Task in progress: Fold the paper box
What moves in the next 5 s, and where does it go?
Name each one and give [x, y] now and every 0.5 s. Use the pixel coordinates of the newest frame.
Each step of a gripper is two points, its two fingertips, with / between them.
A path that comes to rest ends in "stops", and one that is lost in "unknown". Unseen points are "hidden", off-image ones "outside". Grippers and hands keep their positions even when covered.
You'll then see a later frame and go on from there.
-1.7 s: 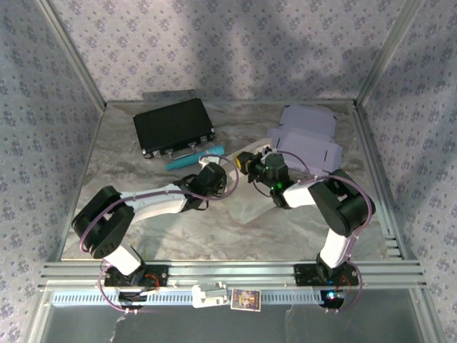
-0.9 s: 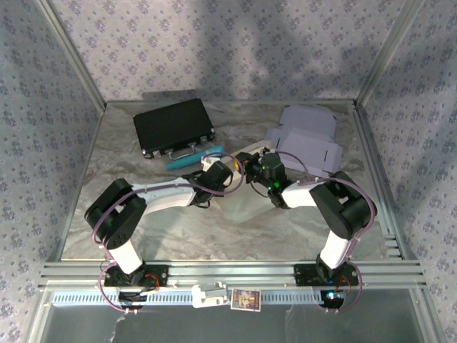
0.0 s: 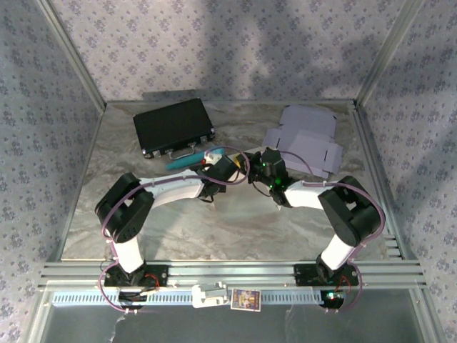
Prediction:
cream paper box: [242, 185] [237, 190] [234, 193] [232, 194] [232, 194] [232, 195] [231, 196] [232, 195] [233, 192] [233, 185] [234, 181]
robot's left gripper: [210, 180]/[211, 180] [205, 181]/[206, 181] [199, 187]/[200, 187] [199, 188]/[200, 188] [198, 188]/[199, 188] [199, 189]/[200, 189] [200, 189]/[201, 190] [201, 189]/[202, 189] [201, 189]/[202, 189] [201, 180]/[202, 180] [208, 180]/[209, 180]
robot's right gripper: [236, 157]/[236, 158] [251, 142]/[256, 156] [249, 144]/[259, 153] [249, 155]/[260, 162] [243, 153]/[252, 162] [258, 176]/[269, 183] [255, 190]/[265, 194] [254, 190]/[263, 194] [247, 190]/[253, 192] [275, 148]/[281, 152] [269, 156]/[273, 160]

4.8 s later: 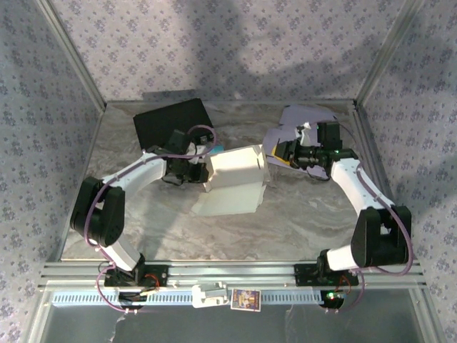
cream paper box: [234, 181] [235, 181] [235, 182] [235, 183] [236, 183] [236, 182] [239, 185] [241, 188] [242, 191] stops
robot's left gripper: [206, 179]/[207, 179] [209, 181]/[210, 181] [209, 181]/[210, 181] [208, 182]/[209, 182] [209, 182]/[209, 182] [208, 182]/[209, 182] [211, 188]/[212, 188] [214, 193]/[214, 193] [213, 198]/[213, 198] stops
robot's right gripper: [272, 153]/[276, 157] [267, 157]/[271, 159] [263, 161]/[267, 163] [261, 162]/[267, 163] [261, 163]/[266, 163] [258, 164]/[263, 164] [260, 172]/[266, 171] [262, 178]/[268, 177] [262, 180]/[266, 179] stops

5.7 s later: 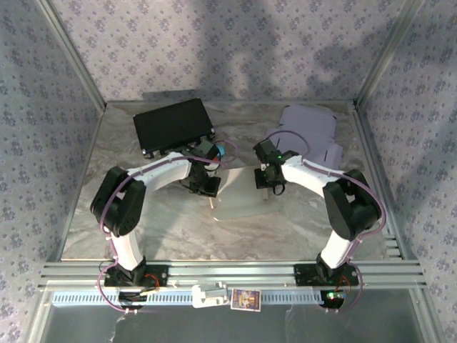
cream paper box: [241, 193] [244, 193] [245, 195] [245, 197] [244, 199] stops
robot's left gripper: [212, 196]/[213, 196] [216, 196]/[217, 196] [216, 194]/[217, 195] [216, 194]/[217, 194] [215, 194]/[217, 194] [216, 202]/[217, 202] [216, 196]/[219, 196] [214, 198]/[214, 198] [214, 194]/[223, 193] [214, 191]/[223, 191] [213, 195]/[216, 195]
robot's right gripper: [265, 182]/[265, 182] [271, 183]/[271, 183] [270, 182]/[274, 182] [269, 181]/[274, 181] [271, 183]/[271, 183] [272, 196]/[273, 196] [273, 197]/[273, 197] stops

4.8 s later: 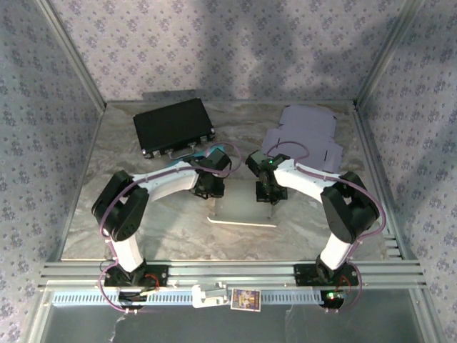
cream paper box: [243, 202] [243, 202] [245, 200] [251, 190] [251, 186] [250, 183] [248, 182] [248, 182] [246, 183] [244, 183] [241, 184]
robot's left gripper: [211, 194]/[218, 194] [215, 193]/[216, 193] [210, 188]/[225, 190] [188, 150]/[204, 145] [195, 192]/[205, 188] [205, 194]/[214, 191] [211, 190]/[220, 188] [208, 185]/[216, 182] [203, 183]/[211, 179] [188, 179]/[195, 176] [176, 196]/[185, 194]
robot's right gripper: [271, 199]/[271, 199] [271, 199]/[271, 199] [273, 203]/[273, 203] [276, 210]/[277, 211] [265, 207]/[265, 207] [255, 207]/[257, 215] [259, 163]/[267, 176] [222, 166]/[235, 168] [226, 168]/[230, 168] [228, 160]/[228, 160] [239, 154]/[239, 155]

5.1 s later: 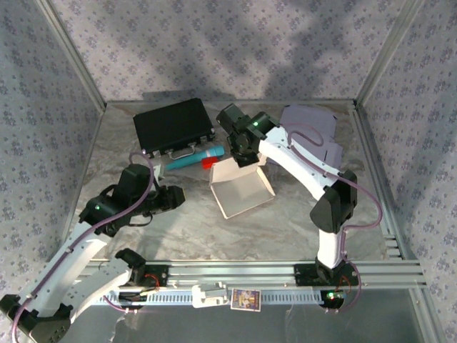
cream paper box: [241, 184] [245, 181] [248, 180] [248, 179] [248, 179] [248, 179] [250, 172] [253, 162] [244, 177] [231, 188] [229, 186]
robot's left gripper: [176, 199]/[184, 196] [174, 204]/[183, 201] [178, 204]/[188, 200] [193, 178]/[205, 177] [207, 169]/[219, 170] [214, 165]/[223, 166] [217, 166]/[221, 167] [220, 163]/[221, 163] [212, 170]/[212, 171] [197, 176]/[198, 176] [198, 171]/[198, 171]
robot's right gripper: [240, 155]/[240, 156] [249, 151]/[249, 152] [249, 150]/[251, 158] [280, 121]/[293, 130] [280, 161]/[292, 161] [278, 156]/[287, 153] [275, 155]/[283, 153] [272, 153]/[279, 151] [265, 148]/[273, 145] [264, 172]/[272, 166] [256, 168]/[263, 161]

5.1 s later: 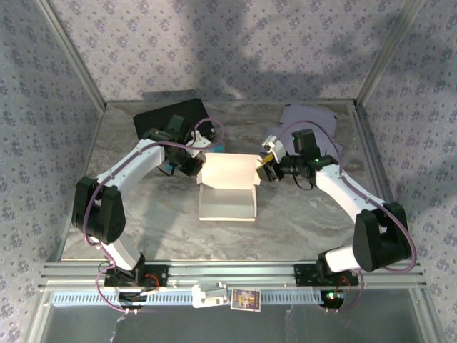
cream paper box: [228, 186] [228, 186] [228, 185] [230, 180] [233, 174] [236, 168] [238, 170] [239, 171] [242, 174] stops
robot's left gripper: [198, 170]/[198, 171] [197, 170]/[198, 171] [198, 170]/[198, 170] [199, 162]/[200, 162] [205, 156]/[205, 156] [210, 159]/[210, 158] [213, 166]/[213, 165] [214, 167]/[214, 167] [217, 169]/[218, 169] stops
robot's right gripper: [256, 170]/[262, 164] [258, 171]/[262, 167] [257, 168]/[257, 167] [256, 157]/[256, 156] [258, 148]/[259, 148] [261, 154]/[262, 154] [264, 162]/[264, 161] [264, 164]/[266, 164] [261, 171]/[274, 174] [265, 150]/[269, 162] [255, 151]/[255, 165]

